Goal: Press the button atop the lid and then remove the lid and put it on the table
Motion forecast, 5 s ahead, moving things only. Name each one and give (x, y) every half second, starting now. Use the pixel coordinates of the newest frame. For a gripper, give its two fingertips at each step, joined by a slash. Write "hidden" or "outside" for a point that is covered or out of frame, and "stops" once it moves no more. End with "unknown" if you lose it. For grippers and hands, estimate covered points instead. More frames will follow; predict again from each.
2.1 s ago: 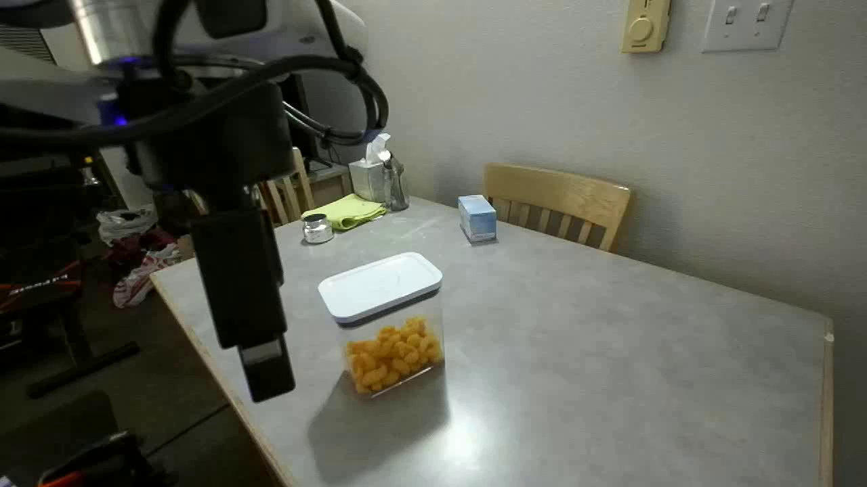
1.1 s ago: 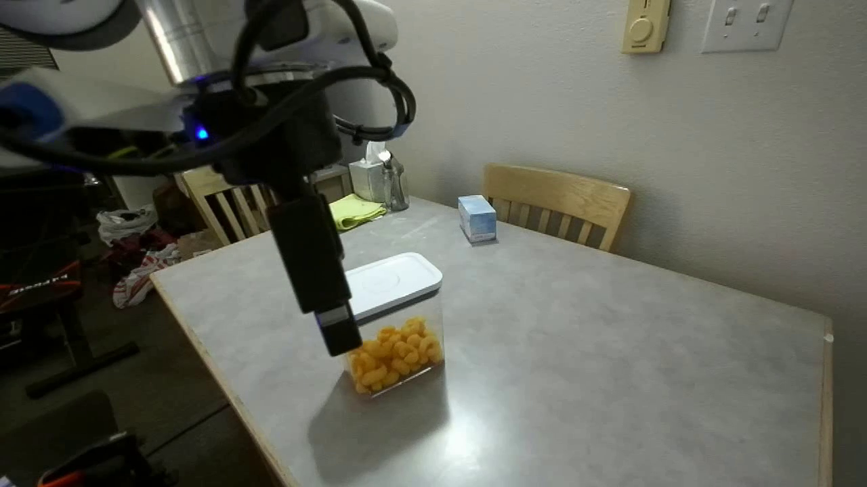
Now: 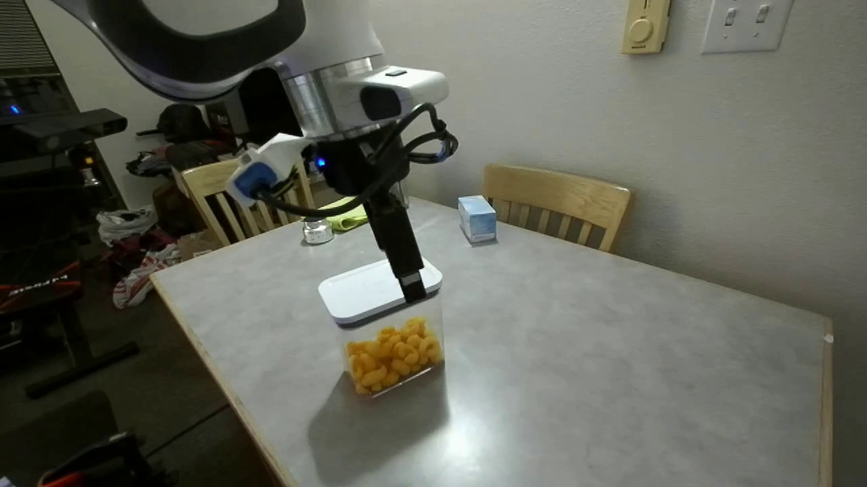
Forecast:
gripper: (418, 296)/(399, 261) (397, 266)/(378, 239) (408, 266)/(391, 249) (390, 266)/(386, 262) (380, 260)/(380, 260) (377, 279)/(377, 278) (380, 281)/(380, 281) (380, 281)/(380, 281) (382, 281)/(382, 281) (390, 282)/(390, 282) (399, 250)/(399, 250)

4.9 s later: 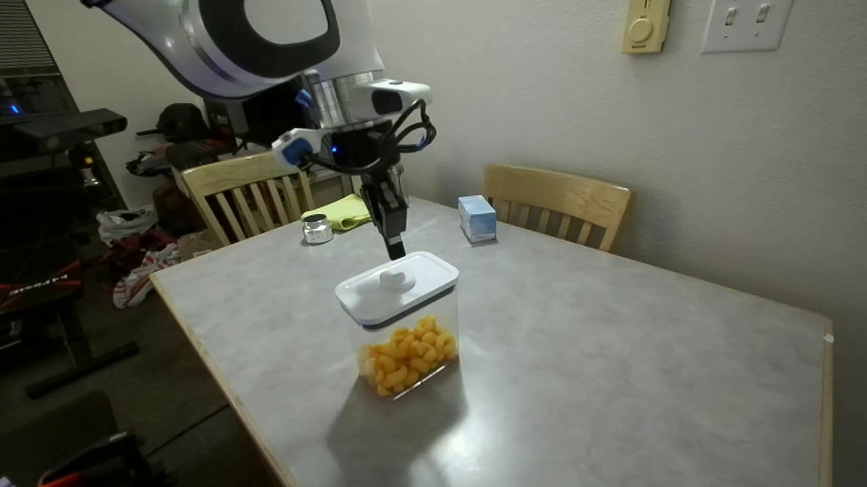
gripper: (398, 255)/(398, 255) (404, 233)/(403, 233) (405, 253)/(394, 244) (415, 273)/(390, 251) (428, 273)/(390, 253) (430, 271)/(386, 254) (423, 273)/(390, 261) (413, 276)/(389, 267) (412, 276)/(389, 267) (411, 281)/(380, 267) (399, 284)/(377, 271)

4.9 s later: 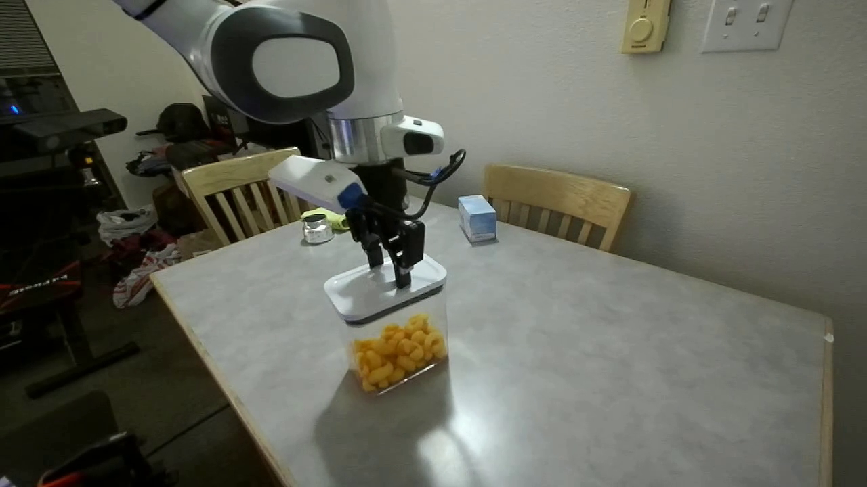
white push-button lid: (386, 287) (376, 287) (381, 287) (393, 271) (396, 235) (388, 207) (384, 219) (380, 247) (378, 288) stops
gripper: (404, 284)/(378, 270) (389, 284)/(370, 271) (394, 282)/(375, 271) (409, 265)/(387, 258) (413, 226)/(389, 223) (402, 195)/(379, 196) (394, 209)/(375, 208) (390, 241)/(374, 236) (386, 282)/(371, 275) stops

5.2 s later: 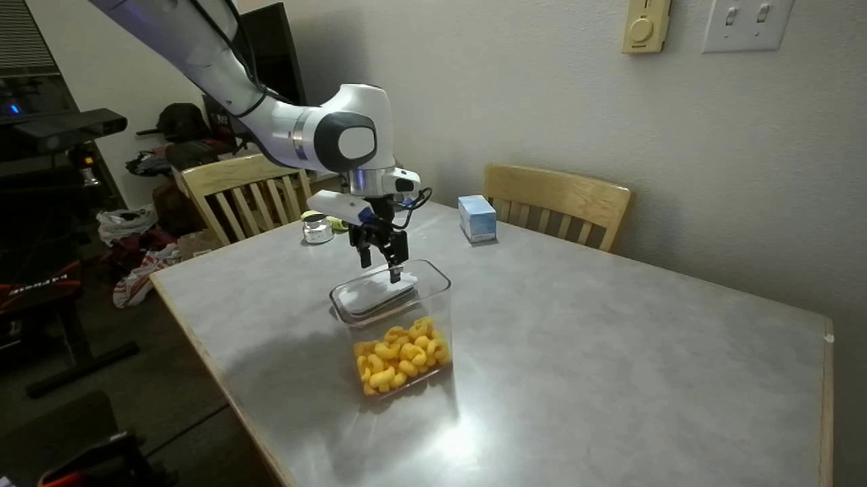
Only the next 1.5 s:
gripper: (393, 278)/(367, 267) (398, 258)/(369, 248) (404, 234)/(373, 226) (405, 222)/(374, 216)

